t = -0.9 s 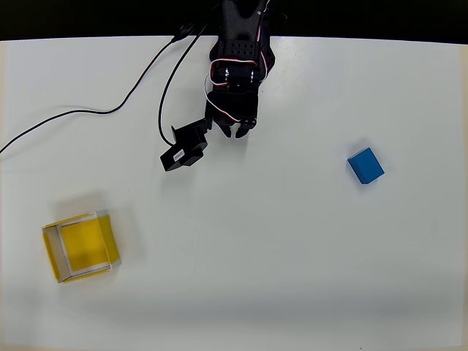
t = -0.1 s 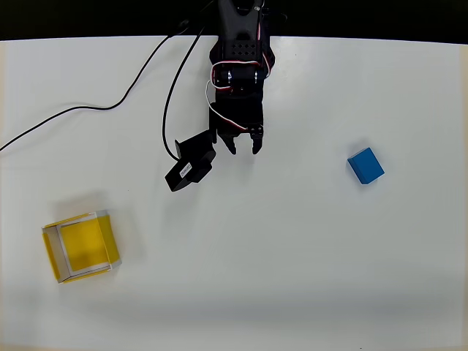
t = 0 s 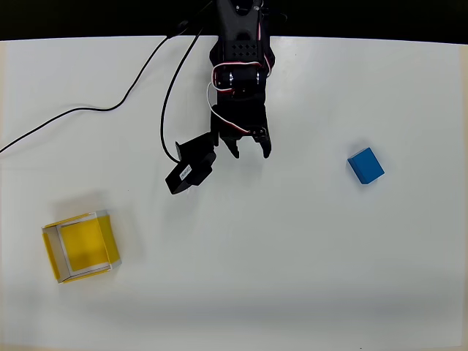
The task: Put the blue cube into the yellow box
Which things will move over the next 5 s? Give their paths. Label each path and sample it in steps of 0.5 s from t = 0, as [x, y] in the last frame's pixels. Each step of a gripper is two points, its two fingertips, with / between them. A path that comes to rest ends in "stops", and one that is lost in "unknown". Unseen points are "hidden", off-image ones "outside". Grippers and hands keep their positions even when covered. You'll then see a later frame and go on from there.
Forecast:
blue cube: [366, 166] [366, 166] [366, 166] [366, 166] [366, 166] [365, 168] [344, 193] [271, 215] [189, 228] [126, 229] [86, 234]
gripper: [238, 158]/[260, 159] [296, 173]/[332, 169] [327, 177]/[372, 163] [335, 171]/[375, 156] [346, 171]/[379, 157] [353, 171]/[369, 163] [335, 192]/[352, 184] [254, 224]/[274, 220] [172, 233]/[193, 237] [116, 227]/[134, 237] [76, 234]/[92, 246]

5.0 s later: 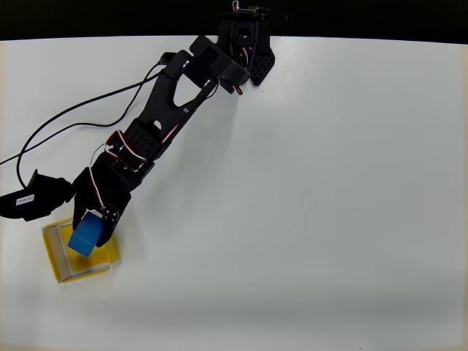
blue cube: [86, 234] [58, 244] [57, 244] [60, 243] [76, 234] [85, 229] stops
gripper: [76, 234]/[92, 246] [49, 242]/[65, 256] [48, 241]/[63, 254] [47, 243]/[64, 260] [54, 245]/[72, 263] [111, 245]/[119, 250] [208, 201]/[208, 201] [233, 162]/[233, 162] [231, 136]/[231, 136] stops

